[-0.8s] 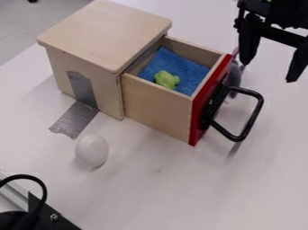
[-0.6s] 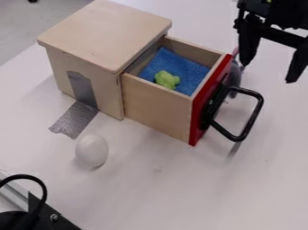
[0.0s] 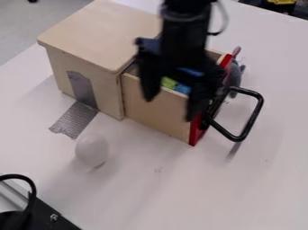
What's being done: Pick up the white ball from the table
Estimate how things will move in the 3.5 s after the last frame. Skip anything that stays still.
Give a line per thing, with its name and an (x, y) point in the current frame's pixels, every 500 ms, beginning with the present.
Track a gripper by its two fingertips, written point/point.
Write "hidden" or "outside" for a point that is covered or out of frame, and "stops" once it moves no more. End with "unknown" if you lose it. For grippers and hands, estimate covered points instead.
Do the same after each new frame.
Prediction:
white ball: (91, 151) (91, 151) (91, 151) (93, 151) (92, 152) (105, 91) (119, 26) (104, 22)
black robot gripper: (149, 100)/(190, 120) (88, 124)/(124, 145) (78, 136)/(111, 154) (77, 143)/(106, 158) (82, 145)/(101, 155) (95, 82)/(115, 91) (109, 17)/(130, 25) (95, 14)/(115, 22)

